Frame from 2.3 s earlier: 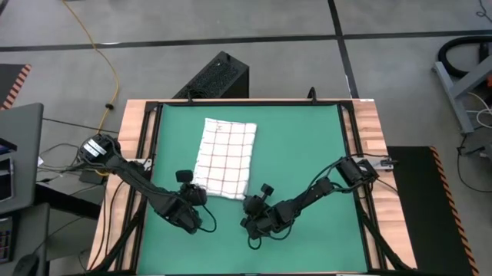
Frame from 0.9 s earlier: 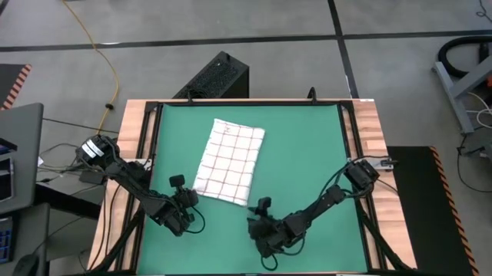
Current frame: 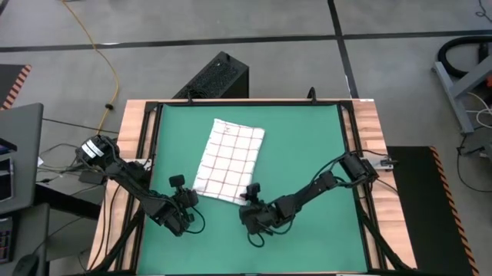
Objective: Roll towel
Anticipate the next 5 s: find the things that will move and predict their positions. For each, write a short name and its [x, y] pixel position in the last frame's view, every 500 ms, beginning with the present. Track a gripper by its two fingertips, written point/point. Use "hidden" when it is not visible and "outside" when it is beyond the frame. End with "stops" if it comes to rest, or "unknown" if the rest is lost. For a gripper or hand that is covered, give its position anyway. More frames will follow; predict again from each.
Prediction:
white checkered towel: [229, 162] [229, 161] [226, 167] [230, 170] [230, 170] [230, 170] [234, 166] [238, 159] [242, 145] [244, 120] [245, 136]
robot's left gripper: [194, 192]/[194, 192] [195, 193]/[195, 193] [199, 204]/[199, 205] [199, 209]/[198, 215] [204, 205]/[201, 212] [205, 194]/[202, 201] [210, 195]/[209, 195] [212, 170]/[212, 170] [212, 116]/[212, 116] [212, 86]/[212, 86] [213, 152]/[213, 152]
robot's right gripper: [243, 202]/[242, 190] [247, 198]/[247, 196] [252, 207]/[252, 206] [257, 210]/[257, 210] [258, 210]/[258, 210] [258, 210]/[258, 210] [260, 210]/[260, 209] [269, 177]/[269, 177] [270, 108]/[270, 108] [273, 84]/[273, 83] [272, 159]/[272, 159]

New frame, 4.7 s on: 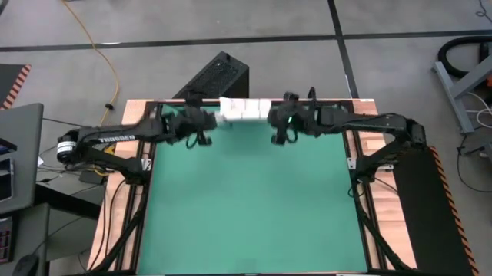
white checkered towel: [244, 110] [246, 148] [245, 165] [244, 171] [243, 174] [243, 176] [242, 176] [241, 177] [240, 177] stops
robot's left gripper: [213, 111]/[213, 111] [216, 171]/[216, 171] [222, 189]/[222, 189] [219, 202]/[219, 202] [219, 201]/[219, 203] [219, 201]/[219, 203] [219, 202]/[219, 204] [220, 203]/[220, 205] [219, 195]/[219, 197] stops
robot's right gripper: [270, 112]/[270, 111] [271, 179]/[272, 178] [267, 196]/[267, 195] [269, 205]/[269, 204] [271, 214]/[271, 206] [269, 226]/[267, 212] [265, 218]/[265, 205] [266, 216]/[264, 205] [265, 216]/[264, 204] [260, 213]/[257, 202] [257, 214]/[255, 203]

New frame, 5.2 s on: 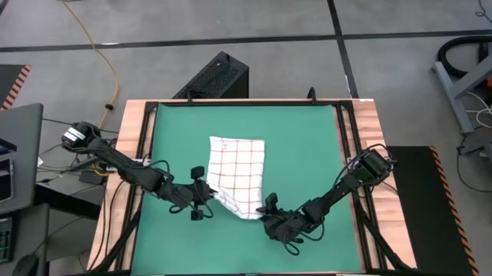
white checkered towel: [236, 177] [234, 179] [231, 177] [231, 173] [230, 172] [230, 171] [230, 168] [230, 166] stops
robot's left gripper: [219, 193]/[219, 195] [211, 204]/[211, 206] [208, 205]/[208, 207] [208, 203]/[208, 204] [207, 199]/[207, 199] [207, 197]/[207, 198] [211, 189]/[211, 189] [207, 187]/[207, 187] [205, 186]/[205, 187] [204, 184]/[204, 185] [202, 183]/[204, 187]
robot's right gripper: [256, 212]/[255, 205] [256, 209]/[256, 209] [255, 211]/[255, 211] [253, 206]/[253, 205] [251, 205]/[251, 205] [249, 202]/[249, 202] [248, 192]/[249, 192] [253, 184]/[253, 184] stops

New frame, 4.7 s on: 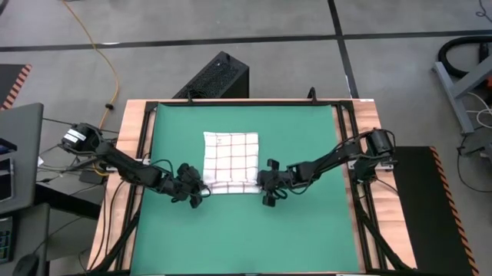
robot's left gripper: [204, 183]/[205, 185] [202, 185]/[204, 188] [203, 185]/[204, 191] [200, 185]/[202, 190] [193, 183]/[195, 189] [201, 182]/[202, 183] stops
robot's right gripper: [256, 184]/[256, 184] [254, 185]/[254, 185] [255, 186]/[255, 186] [256, 186]/[256, 186] [255, 186]/[255, 186] [255, 187]/[255, 186] [255, 186]/[255, 186] [253, 188]/[253, 185] [254, 189]/[252, 177] [249, 197]/[246, 184] [251, 193]/[249, 181]

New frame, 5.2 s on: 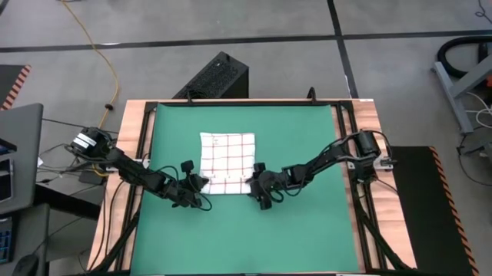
robot's left gripper: [205, 181]/[205, 181] [205, 181]/[205, 181] [206, 188]/[206, 188] [207, 192]/[207, 192] [208, 196]/[208, 196] [199, 199]/[199, 199] [208, 200]/[208, 200] [215, 196]/[215, 196] [209, 187]/[209, 187] [205, 185]/[205, 185] [204, 185]/[204, 185]
robot's right gripper: [252, 192]/[250, 180] [252, 185]/[252, 181] [252, 183]/[252, 181] [244, 177]/[244, 175] [247, 170]/[247, 169] [248, 172]/[248, 171] [248, 173]/[248, 172] [248, 173]/[248, 172] [248, 173]/[248, 172] [248, 174]/[248, 171] [246, 169]/[246, 162]

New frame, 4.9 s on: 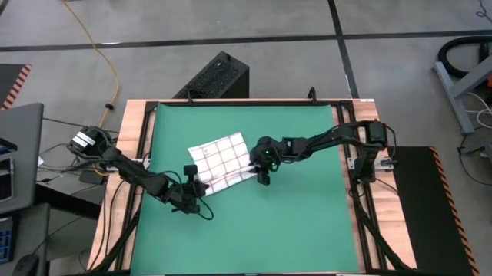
robot's left gripper: [204, 185]/[204, 185] [204, 185]/[204, 185] [204, 185]/[204, 185] [200, 181]/[200, 181] [195, 173]/[195, 173] [202, 177]/[202, 177] stops
robot's right gripper: [247, 171]/[247, 165] [243, 181]/[241, 175] [243, 172]/[243, 167] [247, 177]/[247, 172] [247, 178]/[247, 173] [246, 178]/[246, 173] [246, 178]/[246, 173] [246, 179]/[246, 174] [243, 170]/[243, 164] [247, 185]/[241, 172] [249, 174]/[246, 161]

